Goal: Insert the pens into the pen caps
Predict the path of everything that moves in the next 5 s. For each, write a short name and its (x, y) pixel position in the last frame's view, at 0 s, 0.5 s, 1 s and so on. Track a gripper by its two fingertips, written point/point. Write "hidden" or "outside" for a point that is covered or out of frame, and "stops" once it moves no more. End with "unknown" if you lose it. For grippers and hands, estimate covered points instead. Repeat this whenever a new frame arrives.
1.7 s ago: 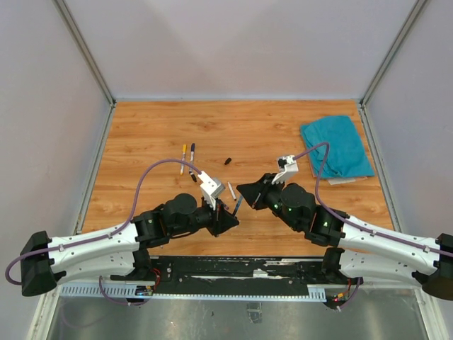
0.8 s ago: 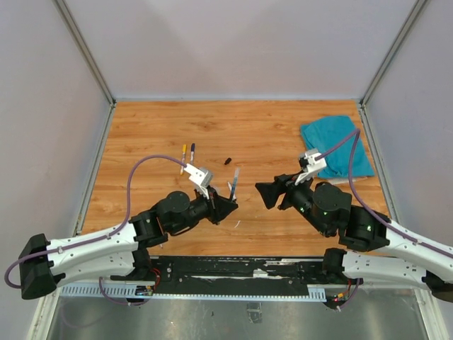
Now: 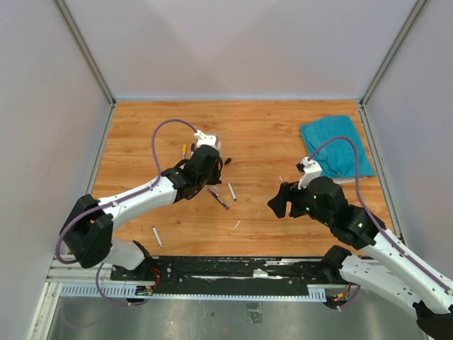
teal pen with clear cap: (217, 152) hidden hidden hidden hidden hidden hidden (200, 164) stops
robot's left gripper: (218, 173)/(218, 173) (205, 168)/(206, 168) (201, 169)/(202, 169) (201, 168)/(202, 168) (199, 168)/(203, 168) (200, 168)/(202, 168) (199, 169)/(201, 169) (199, 166)/(203, 166) (197, 153)/(201, 153) (179, 163)/(184, 164) (172, 170)/(178, 170)
robot's right gripper: (269, 201)/(287, 197) (269, 207)/(286, 202) (268, 209)/(286, 204) (268, 210)/(286, 205) (268, 211)/(286, 205) (268, 211)/(286, 206) (267, 212)/(285, 206) (266, 213)/(284, 207) (261, 218)/(277, 210) (235, 213)/(248, 204) (222, 206)/(230, 199)

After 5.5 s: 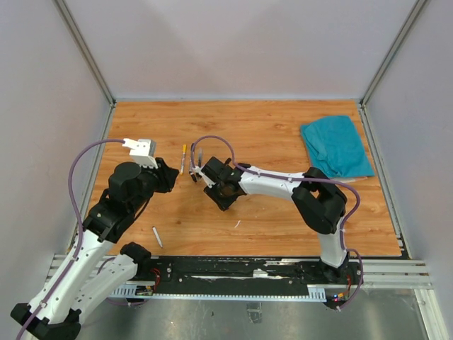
purple pen: hidden hidden (217, 200) (213, 194) (212, 186) (213, 183) (209, 178) (203, 173) (191, 170) (184, 171) (178, 171)
robot's left gripper: (172, 169)/(177, 170) (171, 169)/(177, 169) (167, 168)/(179, 169) (187, 182)/(200, 182) (205, 189)/(214, 188) (214, 186)/(217, 186) (214, 186)/(215, 186) (206, 174)/(206, 174) (190, 174)/(191, 174) (179, 175)/(181, 175) (178, 175)/(179, 175)
robot's right gripper: (221, 208)/(226, 203) (223, 208)/(226, 206) (227, 211)/(229, 210) (216, 211)/(217, 210) (216, 202)/(217, 201) (216, 198)/(217, 198) (216, 198)/(220, 197) (230, 200)/(239, 194) (230, 203)/(241, 196) (215, 193)/(224, 185) (214, 189)/(220, 183)

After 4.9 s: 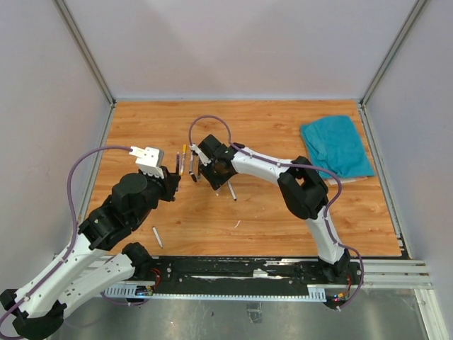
purple pen: (178, 171) (178, 171) (178, 171) (178, 172) (180, 173) (188, 175) (195, 176) (181, 171) (162, 168) (145, 170) (145, 171)
clear pen cap: hidden hidden hidden (253, 223) (262, 214) (260, 211) (260, 208) hidden hidden hidden hidden
robot's left gripper: (178, 175)/(179, 175) (178, 175)/(179, 175) (178, 175)/(179, 176) (179, 176)/(180, 176) (180, 176)/(181, 176) (189, 179)/(190, 180) (199, 181)/(200, 182) (201, 182)/(202, 182) (163, 171)/(164, 171) (148, 173)/(149, 173) (148, 173)/(149, 173)
robot's right gripper: (214, 189)/(220, 183) (216, 188)/(220, 184) (225, 200)/(227, 198) (251, 220)/(253, 220) (262, 211)/(264, 211) (260, 212)/(262, 210) (260, 211)/(261, 208) (256, 209)/(257, 206) (240, 220)/(241, 217) (237, 227)/(237, 224) (235, 226)/(235, 223)

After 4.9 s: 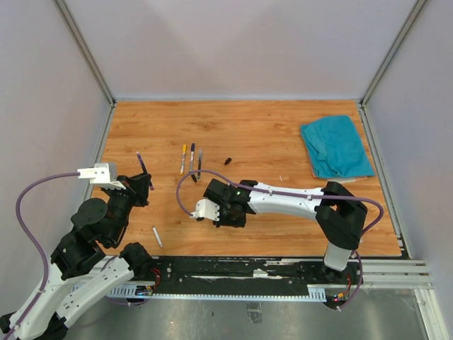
purple pen: (145, 171) (145, 171) (144, 171) (145, 171) (148, 172) (152, 172) (155, 173) stops
robot's left gripper: (148, 173)/(149, 173) (147, 174)/(148, 173) (147, 174)/(148, 173) (147, 174)/(149, 174) (151, 174)/(152, 174) (154, 175)/(156, 175) (157, 176)/(158, 176) stops
robot's right gripper: (235, 226)/(235, 223) (236, 229)/(236, 224) (231, 225)/(238, 209) (231, 225)/(252, 216) (234, 219)/(258, 226) (228, 213)/(245, 222) (230, 219)/(245, 227) (230, 224)/(243, 231) (231, 224)/(242, 231) (233, 224)/(241, 229) (235, 225)/(237, 226)

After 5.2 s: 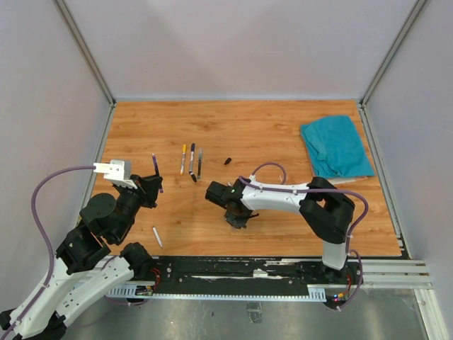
purple pen: (157, 173) (171, 171) (193, 174) (212, 180) (233, 189) (236, 185) (237, 187) stops
clear pen cap: hidden hidden (248, 188) (257, 172) (263, 155) (254, 148) (248, 149) (246, 153) (245, 155) (244, 157) (243, 161)
robot's left gripper: (159, 176)/(161, 176) (171, 175)/(172, 175) (195, 178)/(196, 179) (214, 184)/(214, 184) (234, 194)/(235, 194) (236, 188)/(237, 189) (238, 190)/(239, 191) stops
robot's right gripper: (236, 225)/(238, 226) (241, 218)/(242, 218) (247, 190)/(249, 189) (261, 181)/(263, 180) (265, 155)/(266, 155) (251, 150)/(252, 149) (245, 151)/(246, 150) (243, 155)/(244, 154) (243, 157)/(243, 156) (242, 159)/(243, 158) (241, 163)/(242, 162)

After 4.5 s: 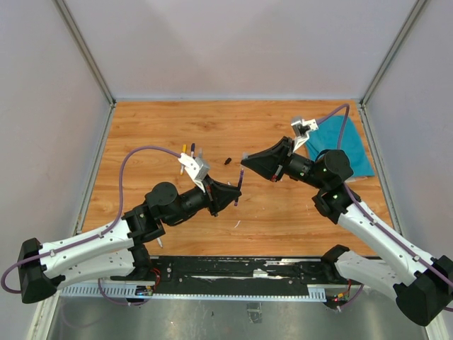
clear pen cap: (244, 157) (243, 161) (240, 164) (239, 166) (236, 163) (234, 162) (235, 163) (237, 167) (238, 168) (239, 171) (240, 174)
robot's right gripper: (242, 160)/(242, 159) (241, 164)/(241, 163) (238, 167)/(239, 166) (237, 169)/(237, 168) (229, 181)/(230, 178) (238, 185)/(244, 172) (239, 156)/(250, 145) (232, 161)/(238, 156) (233, 162)/(234, 160) (235, 165)/(236, 164) (237, 170)/(238, 168)

